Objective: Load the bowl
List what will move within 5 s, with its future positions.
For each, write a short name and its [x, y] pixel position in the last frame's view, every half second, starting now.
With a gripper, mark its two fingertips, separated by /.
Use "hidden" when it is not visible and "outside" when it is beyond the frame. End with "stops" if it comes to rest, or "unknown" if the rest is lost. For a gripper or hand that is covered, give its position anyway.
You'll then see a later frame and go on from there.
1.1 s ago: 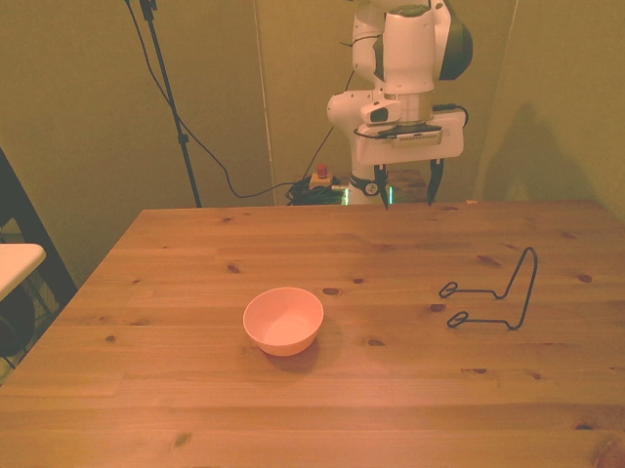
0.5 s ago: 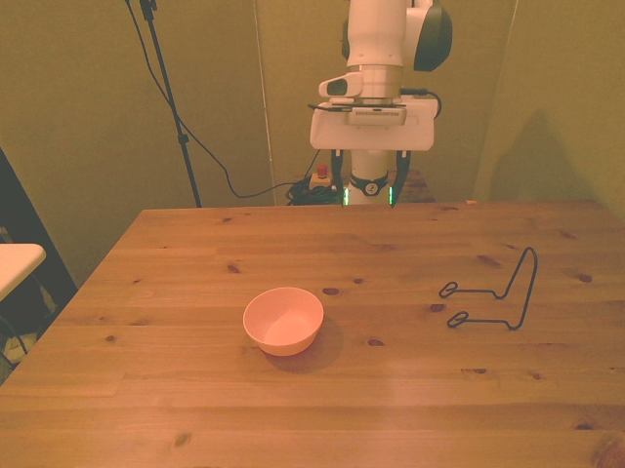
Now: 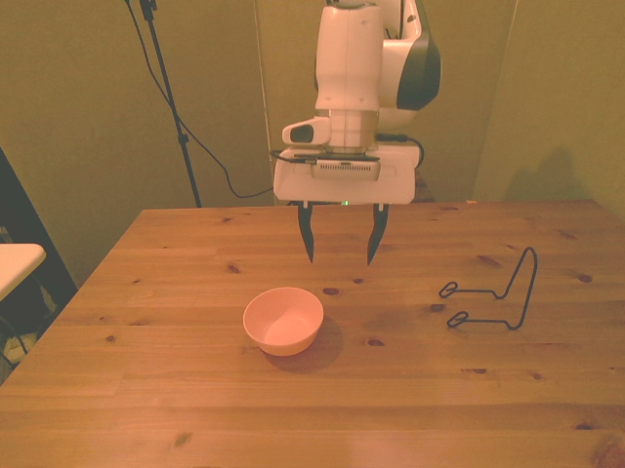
pink plastic bowl: [283, 321] [283, 321] [283, 321] [282, 319] [280, 317] [291, 311] [367, 276] [444, 250] [476, 253] [489, 262] [491, 275]
robot gripper: [311, 263]/[368, 265] [303, 293]/[357, 299] [294, 324]/[347, 332] [300, 323]/[336, 331] [307, 323]/[325, 329] [321, 313]/[329, 319] [393, 265]/[403, 271] [466, 232]/[478, 234] [492, 230]/[504, 229] [501, 236]/[514, 234] [501, 249]/[515, 247]

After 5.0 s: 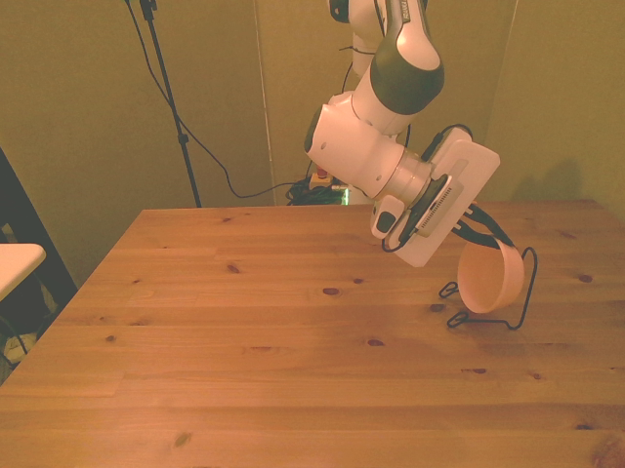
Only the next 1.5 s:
robot gripper: [501, 249]/[515, 247] [502, 254]/[517, 253] [502, 257]/[516, 254] [506, 256]/[523, 234]

